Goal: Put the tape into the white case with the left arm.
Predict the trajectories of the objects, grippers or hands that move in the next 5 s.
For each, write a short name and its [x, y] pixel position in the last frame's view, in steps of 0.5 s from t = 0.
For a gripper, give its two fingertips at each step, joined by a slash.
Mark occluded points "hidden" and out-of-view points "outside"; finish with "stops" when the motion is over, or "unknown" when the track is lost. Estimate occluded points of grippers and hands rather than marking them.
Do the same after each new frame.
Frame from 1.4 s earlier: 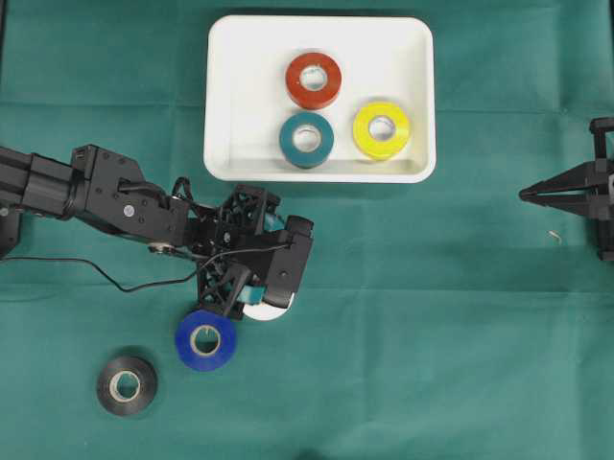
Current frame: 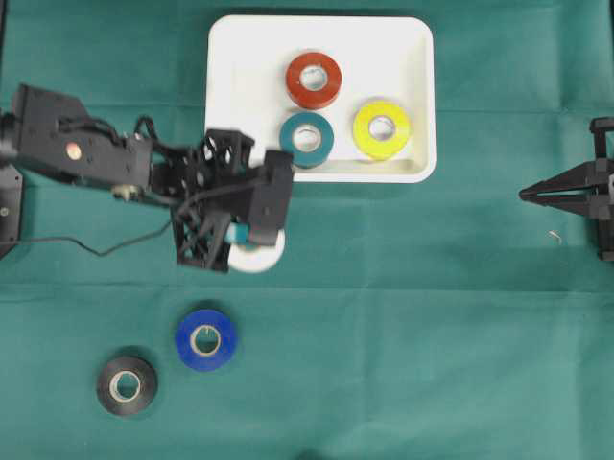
white tape roll: [255, 243] [248, 179] [246, 143] [250, 134] [256, 123] stops
robot's left gripper: [265, 208]/[262, 226] [257, 146]/[254, 163] [255, 104]/[254, 122] [256, 102]/[254, 125] [254, 86]/[250, 140] [236, 110]/[231, 167] [187, 143]/[182, 202] [136, 166]/[127, 226] [105, 172]/[94, 232] [105, 172]/[94, 233] [116, 191]/[101, 250]

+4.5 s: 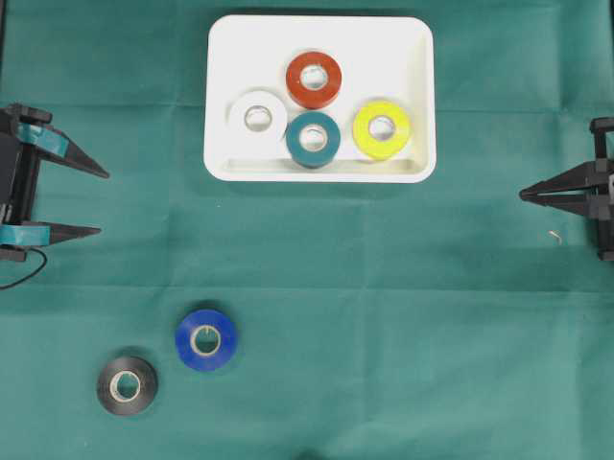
blue tape roll: [205, 340] [205, 340] [205, 340] [205, 340] [205, 340] [205, 340] [205, 340] [208, 342] [206, 343] [209, 312] [222, 227]
robot's left gripper: [106, 172]/[94, 233] [117, 192]/[102, 251] [157, 234]/[136, 289] [199, 269]/[175, 322] [225, 293]/[200, 344] [232, 300]/[207, 348] [231, 311]/[216, 339] [227, 318]/[219, 332] [222, 319]/[214, 334] [226, 305]/[218, 320] [243, 193]/[241, 209]

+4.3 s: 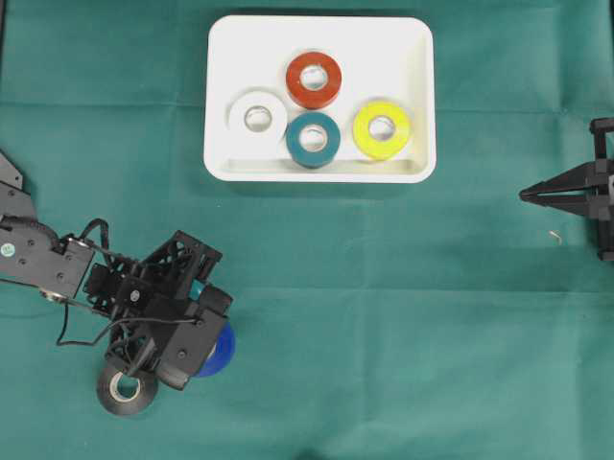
blue tape roll: [203, 345] [217, 260] [231, 175] [244, 99] [250, 71] [254, 67] stops
robot's left gripper: [221, 320]/[212, 335] [239, 243]/[234, 260] [240, 133]/[240, 149] [241, 60]/[244, 76] [247, 37]/[251, 52] [243, 17]/[255, 70] [235, 18]/[248, 75] [223, 72]/[229, 133] [201, 143]/[196, 206] [177, 172]/[167, 236] [134, 167]/[125, 232]

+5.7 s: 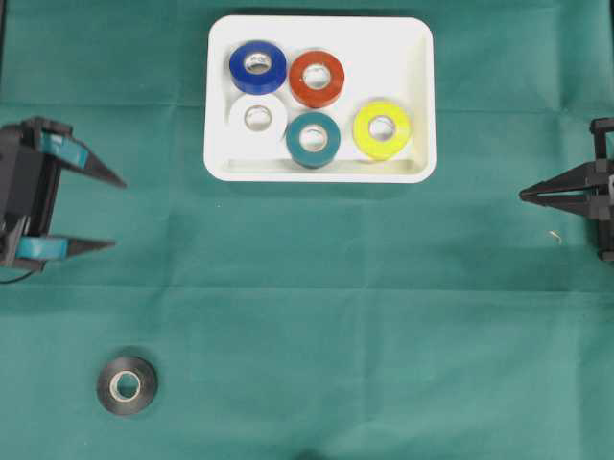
black tape roll: [127, 385] [127, 385] [127, 385] [127, 385] [127, 385] [128, 385] [132, 385] [138, 384] [145, 382] [193, 318] [250, 239]
robot's left gripper: [123, 181]/[109, 246] [109, 240]/[82, 299] [114, 262]/[84, 318] [145, 313]/[111, 364] [164, 345]/[128, 393] [165, 346]/[130, 392] [157, 364]/[145, 380] [160, 371]/[150, 384] [160, 374]/[149, 388] [213, 279]/[207, 295] [269, 186]/[267, 203]

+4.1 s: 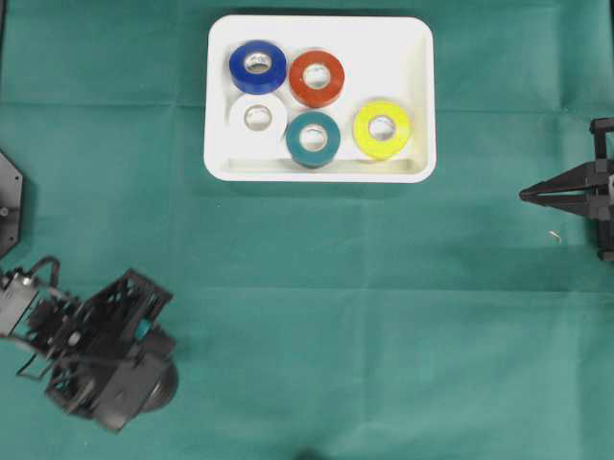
black tape roll: [147, 381] [204, 303] [261, 224] [318, 145] [344, 102] [359, 81] [372, 74] [383, 72] stops
robot's left gripper: [168, 360]/[158, 375] [222, 262]/[218, 278] [279, 168]/[278, 184] [325, 114]/[325, 130] [349, 64]/[350, 80] [361, 51]/[363, 68] [358, 28]/[365, 91] [338, 32]/[346, 95] [295, 96]/[297, 161] [275, 155]/[271, 220] [254, 176]/[250, 241]

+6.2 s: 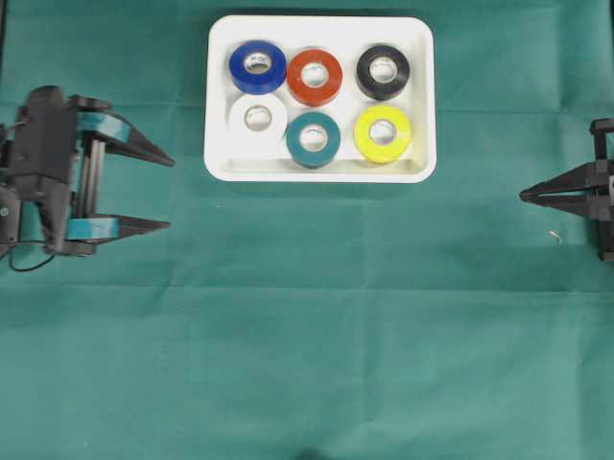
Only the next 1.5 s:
robot's left gripper: [170, 157]/[163, 227] [130, 153]/[123, 224] [104, 154]/[96, 225] [91, 157]/[83, 227]

